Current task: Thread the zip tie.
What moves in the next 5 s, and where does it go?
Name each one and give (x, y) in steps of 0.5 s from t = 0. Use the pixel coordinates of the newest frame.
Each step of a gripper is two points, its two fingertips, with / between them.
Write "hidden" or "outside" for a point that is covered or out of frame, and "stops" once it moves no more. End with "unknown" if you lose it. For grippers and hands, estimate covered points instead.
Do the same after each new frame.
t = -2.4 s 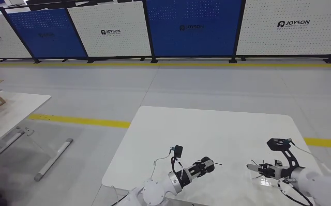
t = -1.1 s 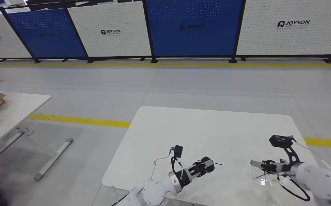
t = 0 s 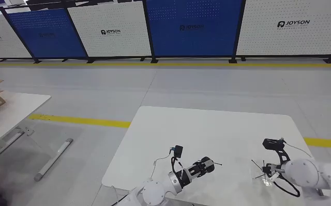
black zip tie: (264, 171) (264, 171) (264, 171) (264, 171) (266, 170) (267, 170) (269, 170) (269, 169) (270, 164) (272, 159) (266, 155)
robot's right gripper: (260, 170)/(267, 171) (261, 171)/(268, 172) (260, 170)/(267, 171) (260, 170)/(267, 171) (260, 169)/(266, 170) (265, 169)/(265, 169) (268, 169)/(268, 169) (267, 168)/(267, 168) (270, 155)/(270, 155) (270, 155)/(271, 155) (257, 150)/(257, 150)

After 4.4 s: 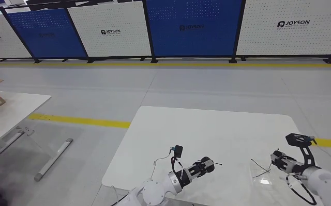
black zip tie: (209, 162) (209, 162) (209, 162) (211, 164) (215, 167) (216, 167) (215, 168) (215, 168) (214, 166) (209, 156) (207, 153)
black zip tie: (273, 159) (267, 156) (262, 153) (256, 150) (251, 149) (244, 149) (243, 152) (239, 150) (237, 148) (242, 144) (240, 147)
robot's left gripper: (214, 160)/(214, 160) (214, 160)/(214, 160) (214, 160)/(214, 160) (215, 160)/(215, 160) (219, 166)/(220, 166) (220, 165)/(220, 165) (219, 166)/(219, 166) (219, 166)/(219, 166) (219, 166)/(219, 166) (213, 153)/(213, 153) (210, 150)/(210, 149)
robot's right gripper: (271, 156)/(271, 156) (259, 149)/(259, 149) (258, 150)/(258, 150) (249, 144)/(249, 144) (247, 145)/(247, 145) (239, 145)/(239, 145) (237, 148)/(237, 148) (233, 144)/(233, 144) (231, 145)/(232, 145) (236, 142)/(237, 141) (237, 142)/(237, 142)

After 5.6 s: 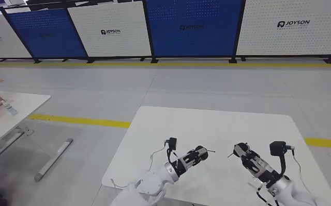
black zip tie: (237, 150) (234, 150) (232, 149) (233, 150) (232, 151) (232, 151) (232, 150) (231, 150) (229, 151) (228, 151) (226, 151)
robot's right gripper: (234, 145)/(234, 145) (229, 147)/(229, 147) (228, 145)/(228, 144) (231, 145)/(231, 145) (231, 145)/(231, 145) (229, 146)/(229, 146) (230, 145)/(230, 145) (227, 145)/(228, 145) (227, 146)/(227, 146) stops

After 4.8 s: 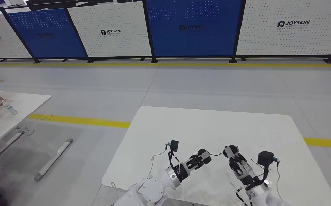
black zip tie: (206, 154) (206, 154) (205, 153) (204, 152) (202, 150) (197, 145) (191, 141) stops
black zip tie: (227, 151) (226, 151) (227, 151) (226, 152) (222, 149) (216, 142) (210, 138) stops
robot's left gripper: (210, 151)/(210, 151) (211, 151)/(211, 151) (209, 150)/(209, 150) (208, 150)/(208, 150) (206, 148)/(206, 148) (201, 142)/(201, 142) (194, 137)/(194, 137) stops
robot's right gripper: (225, 146)/(225, 146) (224, 146)/(224, 146) (226, 146)/(226, 146) (224, 146)/(228, 145) (222, 148)/(230, 146) (222, 152)/(235, 149) (222, 152)/(238, 149) (221, 151)/(244, 146) (220, 152)/(250, 143) (225, 144)/(259, 132) (227, 142)/(261, 130)

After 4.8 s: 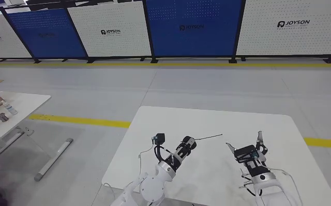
black zip tie: (191, 140) (191, 140) (192, 139) (196, 138) (197, 138) (197, 138) (199, 138) (201, 139) (202, 139) stops
black zip tie: (209, 137) (209, 137) (211, 137) (214, 137) (215, 137) (215, 137) (216, 138) (218, 139) (219, 140) stops
robot's left gripper: (194, 137)/(194, 137) (194, 137)/(194, 137) (194, 137)/(194, 137) (200, 135)/(201, 135) (200, 135)/(200, 135) (200, 135)/(200, 135) (203, 136)/(204, 136) (202, 134)/(202, 134) (206, 136)/(206, 136) stops
robot's right gripper: (226, 144)/(260, 132) (230, 141)/(264, 127) (230, 141)/(264, 127) (230, 141)/(264, 127) (230, 141)/(264, 127) (230, 141)/(264, 127) (230, 141)/(264, 127) (231, 143)/(263, 127) (225, 145)/(252, 125) (225, 145)/(249, 122) (223, 146)/(242, 121)

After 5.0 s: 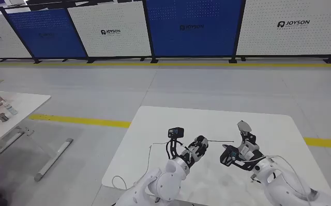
robot's left gripper: (207, 138)/(208, 138) (208, 139)/(208, 139) (208, 139)/(209, 139) (208, 139)/(208, 139) (207, 138)/(207, 138) (204, 137)/(205, 137) (202, 136)/(203, 136) (200, 135)/(200, 135) (203, 137)/(203, 137) (207, 140)/(207, 140) (206, 140)/(207, 140)
robot's right gripper: (223, 146)/(242, 121) (221, 148)/(235, 122) (220, 142)/(226, 128) (221, 138)/(221, 138) (223, 138)/(223, 138) (225, 137)/(226, 136) (229, 135)/(229, 135) (230, 135)/(231, 135) (228, 138)/(229, 137) (223, 144)/(226, 135) (221, 147)/(224, 135)

